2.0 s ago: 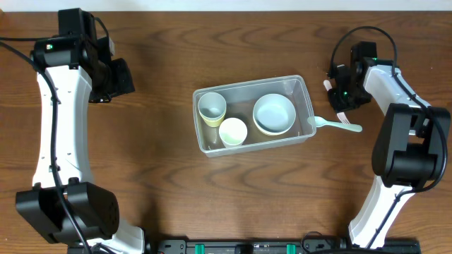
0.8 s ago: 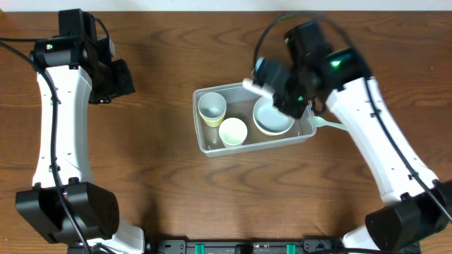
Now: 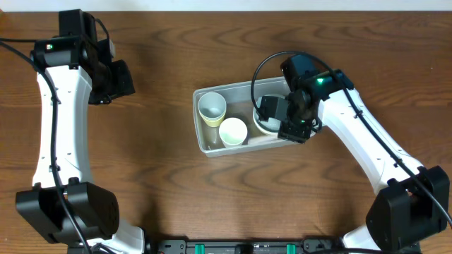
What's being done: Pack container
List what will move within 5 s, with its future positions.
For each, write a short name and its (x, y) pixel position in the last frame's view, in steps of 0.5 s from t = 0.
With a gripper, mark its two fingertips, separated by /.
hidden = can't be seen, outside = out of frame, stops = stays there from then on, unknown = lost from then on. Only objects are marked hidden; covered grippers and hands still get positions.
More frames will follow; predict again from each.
pale pink plastic fork: (275, 138) (270, 140) stops
robot's right gripper: (285, 138)/(289, 116) (280, 136)/(286, 114) (301, 66)/(333, 46) (346, 105)/(378, 86) (337, 133)/(351, 110) (330, 138)/(340, 115) (325, 137)/(334, 115) (327, 133)/(337, 111) (329, 129)/(335, 115) (329, 126)/(333, 119) (329, 124)/(331, 122)

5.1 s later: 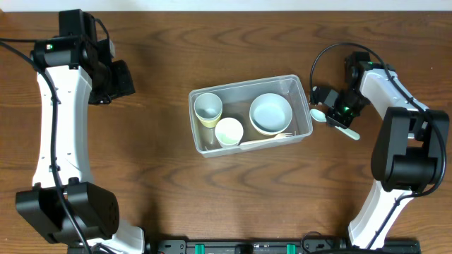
pale pink plastic fork: (266, 139) (266, 139) (266, 139) (266, 139) (266, 139) (266, 139) (266, 142) (266, 148) stops
mint green plastic spoon: (334, 124) (332, 111) (321, 65) hidden hidden (276, 137) (276, 140) (275, 144) stops
robot's right gripper: (330, 124)/(331, 122) (328, 111)/(330, 109) (314, 62)/(316, 61) (275, 118)/(275, 115) (274, 126)/(274, 122) (271, 117)/(271, 115) (287, 118)/(287, 118) (291, 145)/(291, 145) (295, 106)/(295, 106) (334, 111)/(334, 111) (309, 117)/(309, 117)

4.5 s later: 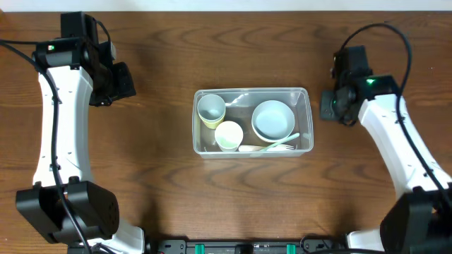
clear plastic container: (253, 123) (249, 123) (246, 123) stops
robot's left gripper: (116, 95)/(133, 90) (116, 95)/(133, 90) (116, 95)/(133, 90) (116, 95)/(133, 90) (131, 81)/(158, 81) (126, 82)/(164, 84) (111, 93)/(158, 98) (105, 152)/(152, 158) (112, 154)/(156, 161) stops
robot's right gripper: (334, 111)/(334, 111) (309, 117)/(309, 117) (305, 116)/(305, 116) (303, 110)/(303, 110) (322, 70)/(361, 70) (329, 78)/(369, 80) (361, 119)/(409, 128) (358, 155)/(398, 171) (360, 154)/(398, 172) (355, 149)/(395, 162) (330, 137)/(373, 133)

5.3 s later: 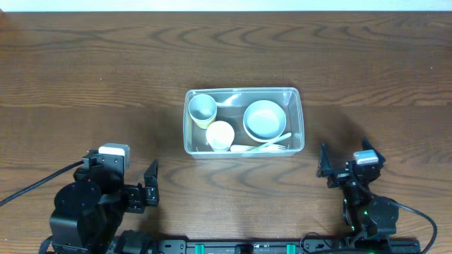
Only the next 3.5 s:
robot's left gripper: (112, 154)/(156, 160) (112, 154)/(156, 160) (112, 154)/(156, 160) (106, 169)/(149, 169) (118, 145)/(156, 144) stops

